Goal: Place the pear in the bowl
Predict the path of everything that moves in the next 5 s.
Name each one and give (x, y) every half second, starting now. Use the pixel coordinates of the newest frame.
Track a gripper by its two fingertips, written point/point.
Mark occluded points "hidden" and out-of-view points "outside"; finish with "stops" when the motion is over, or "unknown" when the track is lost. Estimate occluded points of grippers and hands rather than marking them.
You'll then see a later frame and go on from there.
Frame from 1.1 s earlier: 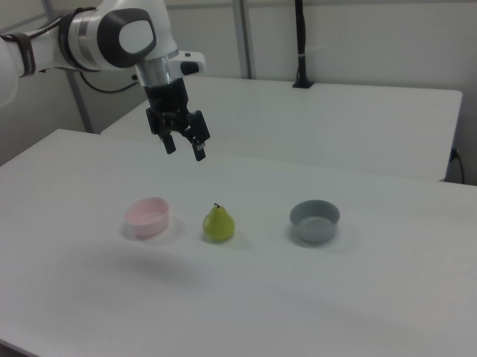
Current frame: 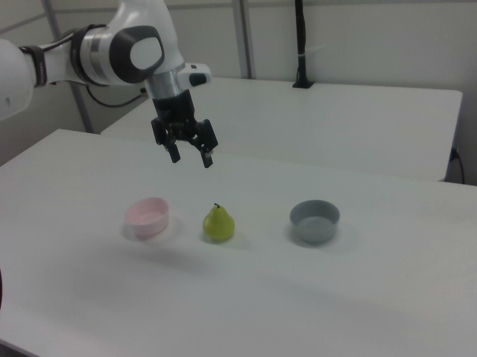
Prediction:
green pear: (218, 224) (218, 224) (218, 224) (219, 224) (219, 224) (211, 191) (202, 167) (171, 172) (139, 179) (132, 188) (139, 197)
gripper: (208, 166)/(179, 161) (223, 195)/(193, 192) (229, 214)/(199, 210) (233, 226)/(204, 223) (233, 226)/(207, 224) (224, 194)/(197, 193) (216, 169)/(188, 168) (184, 167)/(157, 166) (142, 173)/(116, 172) (146, 199)/(121, 198) (154, 202)/(129, 202)

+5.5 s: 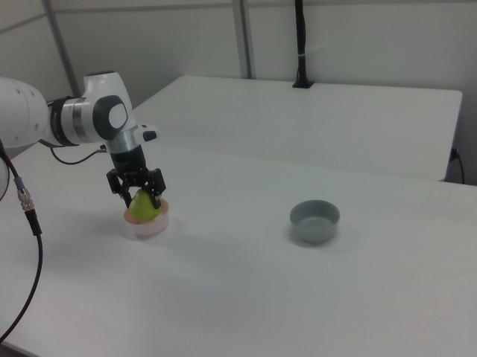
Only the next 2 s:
gripper: (157, 207)/(132, 206) (159, 207)/(131, 206) (159, 206)/(131, 205) (167, 176)/(139, 175) (173, 153)/(143, 149)

